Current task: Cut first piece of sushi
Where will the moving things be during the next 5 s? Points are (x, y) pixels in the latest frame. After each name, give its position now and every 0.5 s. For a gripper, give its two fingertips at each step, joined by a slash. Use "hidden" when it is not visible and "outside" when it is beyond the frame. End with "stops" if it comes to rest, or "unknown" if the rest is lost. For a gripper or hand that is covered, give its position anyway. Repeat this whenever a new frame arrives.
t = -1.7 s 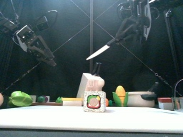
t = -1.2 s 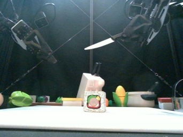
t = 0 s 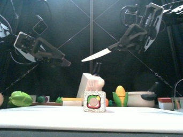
white knife with black handle: (103, 53) (103, 56) (103, 59) (102, 61) (99, 61) (98, 63) (98, 64) (101, 67) stops
left gripper: (64, 56)/(70, 64) (65, 57)/(71, 65) (67, 57)/(73, 66) (68, 58)/(74, 66) (71, 58)/(75, 66) (75, 59)/(78, 67) (80, 62)/(83, 70) (80, 60)/(84, 68) (81, 63)/(84, 69) (81, 67)/(83, 71) (82, 71)/(82, 73)
right gripper: (118, 45)/(118, 49) (118, 49)/(118, 52) (118, 53)/(118, 56) (117, 56)/(117, 59) (114, 57)/(114, 60) (113, 59)/(112, 62) (113, 60)/(113, 63) (117, 63)/(117, 66) stops

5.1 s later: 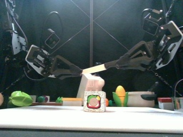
white knife with black handle: (101, 68) (99, 75) (101, 81) (103, 85) (103, 87) (104, 86) (104, 86) (104, 87) (105, 89) (105, 90) (105, 93)
left gripper: (82, 72)/(82, 73) (81, 77)/(81, 79) (82, 83)/(82, 85) (84, 88)/(84, 90) (85, 90)/(84, 92) (84, 87)/(83, 90) (85, 88)/(83, 90) (85, 88)/(84, 90) (86, 89)/(85, 91) (86, 89)/(85, 92) (86, 93)/(85, 95)
right gripper: (116, 63)/(116, 67) (117, 73)/(117, 77) (119, 78)/(119, 82) (122, 82)/(122, 85) (122, 84)/(122, 88) (123, 84)/(122, 87) (123, 84)/(123, 87) (124, 86)/(123, 89) (124, 89)/(124, 92) (125, 91)/(124, 94) (124, 94)/(124, 97)

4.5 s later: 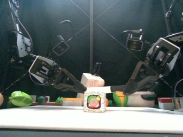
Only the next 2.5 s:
white knife with black handle: (105, 90) (105, 93) (104, 96) (104, 99) (105, 104) (104, 104)
left gripper: (86, 89)/(85, 92) (86, 93)/(85, 95) (85, 97)/(84, 99) (85, 100)/(84, 102) (86, 106)/(85, 108) (88, 106)/(86, 108)
right gripper: (125, 91)/(124, 94) (124, 94)/(124, 97) (124, 97)/(123, 100) (123, 100)/(123, 102) (125, 107)/(125, 108) (123, 107)/(123, 108)

